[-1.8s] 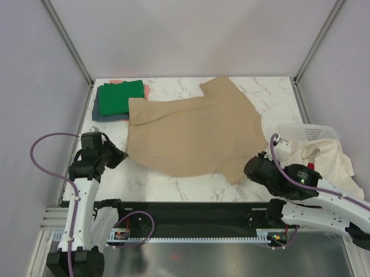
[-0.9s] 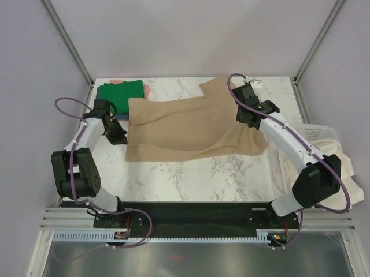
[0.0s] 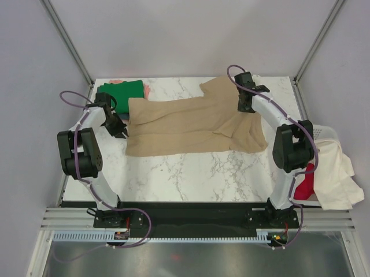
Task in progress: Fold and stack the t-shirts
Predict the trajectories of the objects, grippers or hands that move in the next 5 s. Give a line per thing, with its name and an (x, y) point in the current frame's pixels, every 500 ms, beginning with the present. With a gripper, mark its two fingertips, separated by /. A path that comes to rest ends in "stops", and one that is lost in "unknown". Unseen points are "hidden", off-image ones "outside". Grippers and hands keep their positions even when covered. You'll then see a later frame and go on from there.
tan t-shirt: (197, 122) (197, 122) (197, 122) (197, 122) (197, 125) (194, 131) (194, 136) stops
robot's left gripper: (125, 137)/(127, 136) (117, 145)/(128, 135) (125, 161)/(133, 150) (125, 159)/(131, 149) (129, 152)/(129, 152) (115, 159)/(115, 159) (114, 161)/(119, 150) (114, 151)/(122, 143) (121, 150)/(128, 145) stops
robot's right gripper: (246, 110)/(251, 111) (249, 120)/(266, 126) (251, 145)/(263, 151) (260, 145)/(262, 146) (261, 146)/(261, 146) (262, 155)/(263, 155) (257, 152)/(269, 161) (234, 101)/(248, 106) (215, 81)/(230, 84) (217, 83)/(227, 85) (221, 86)/(221, 86)

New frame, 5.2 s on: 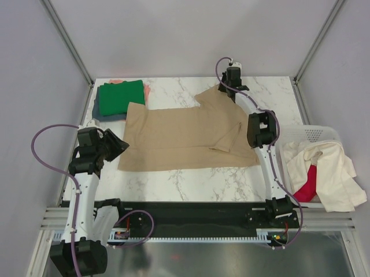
tan t-shirt: (194, 136) (194, 136) (194, 136) (194, 136) (194, 136) (194, 136) (193, 137) (191, 142) (191, 145) stops
robot's left gripper: (121, 150)/(127, 145) (116, 111)/(122, 106) (125, 103)/(130, 100) (129, 103)/(133, 101) (132, 103)/(132, 103) (132, 104)/(132, 104) (129, 109)/(129, 109) (121, 115)/(121, 115) (121, 117)/(121, 117) (120, 124)/(120, 124) (110, 128)/(123, 121)
robot's right gripper: (221, 86)/(221, 86) (220, 92)/(220, 92) (218, 93)/(218, 93) (217, 93)/(217, 93) (217, 93)/(217, 93) (220, 93)/(220, 93) (228, 96)/(228, 96) (240, 109)/(240, 109) (246, 120)/(246, 120) (250, 138)/(250, 138) (250, 151)/(261, 157)

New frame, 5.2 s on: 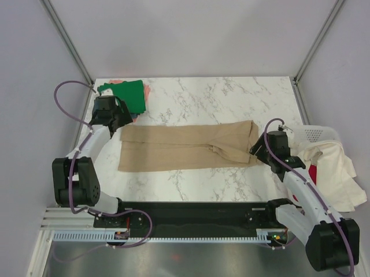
tan t-shirt: (190, 147) (190, 147) (187, 143) (189, 142) (189, 141) (188, 139) (189, 139) (189, 139) (190, 140) (192, 141) (194, 141)
robot's left gripper: (114, 123)/(129, 118) (141, 128)/(155, 126) (153, 147)/(164, 145) (175, 179)/(184, 175) (195, 166)/(206, 163) (160, 161)/(172, 157) (144, 185)/(156, 180) (148, 188)/(158, 183) (156, 187)/(161, 185) (161, 194)/(167, 192) (166, 196)/(169, 195)
robot's right gripper: (251, 149)/(262, 156) (226, 149)/(237, 154) (230, 131)/(240, 137) (206, 98)/(215, 102) (196, 93)/(205, 96) (209, 103)/(222, 106) (211, 184)/(223, 185) (203, 194)/(210, 194) (210, 195)/(210, 195) (218, 195)/(218, 195) (220, 196)/(220, 196)

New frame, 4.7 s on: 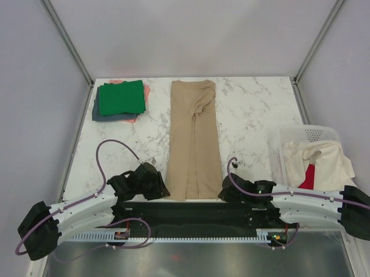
tan t-shirt: (194, 141) (194, 142) (194, 134) (194, 123) (195, 121) stops
robot's left gripper: (163, 196)/(169, 194) (168, 196)/(168, 196) (177, 175)/(177, 175) (172, 143)/(172, 143) (173, 132)/(173, 132) (175, 126)/(175, 126) (171, 125)/(172, 125) (162, 108)/(170, 105) (162, 153)/(170, 150) (166, 153)/(173, 150) (170, 153)/(175, 151)
robot's right gripper: (220, 196)/(220, 196) (220, 196)/(220, 196) (215, 176)/(215, 176) (218, 137)/(218, 137) (218, 131)/(218, 131) (219, 124)/(219, 124) (216, 124)/(219, 124) (215, 101)/(227, 103) (216, 148)/(228, 151) (212, 149)/(222, 151) (211, 148)/(220, 150)

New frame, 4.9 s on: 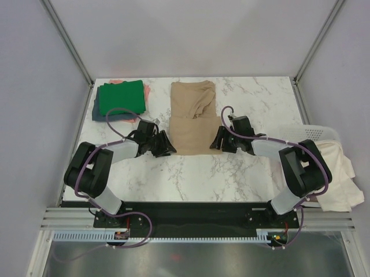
tan t-shirt: (195, 119) (195, 119) (195, 119) (194, 131) (197, 147) (198, 150) (198, 147) (197, 141) (197, 136) stops
robot's left gripper: (170, 153)/(175, 151) (172, 152)/(172, 152) (173, 152)/(173, 152) (177, 166)/(177, 166) (177, 182)/(177, 182) (176, 167)/(176, 167) (169, 142)/(169, 142) (169, 125)/(169, 125) (169, 112)/(176, 107) (160, 128)/(173, 124) (168, 120)/(179, 118)
robot's right gripper: (211, 148)/(220, 150) (213, 152)/(223, 154) (216, 154)/(218, 154) (225, 162)/(225, 162) (235, 171)/(235, 171) (234, 158)/(234, 158) (229, 136)/(229, 136) (221, 121)/(221, 121) (222, 111)/(234, 114) (222, 132)/(237, 135) (220, 174)/(232, 176)

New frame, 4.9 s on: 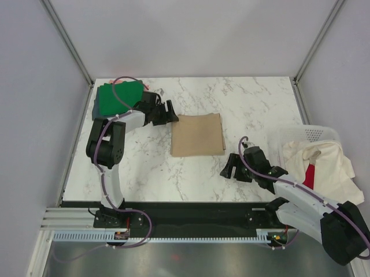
tan t-shirt: (198, 136) (197, 132) (199, 133) (170, 120) (149, 105) (141, 92) (132, 89) (126, 88) (123, 89) (122, 92) (122, 94)
robot's left gripper: (167, 123)/(178, 120) (176, 117)/(183, 115) (185, 118)/(185, 118) (167, 100)/(167, 100) (143, 88)/(143, 88) (133, 67)/(133, 67) (126, 68)/(126, 68) (118, 68)/(118, 68) (106, 68)/(106, 68) (106, 76)/(106, 76) (89, 84)/(103, 76)
robot's right gripper: (221, 174)/(234, 176) (216, 173)/(228, 175) stops

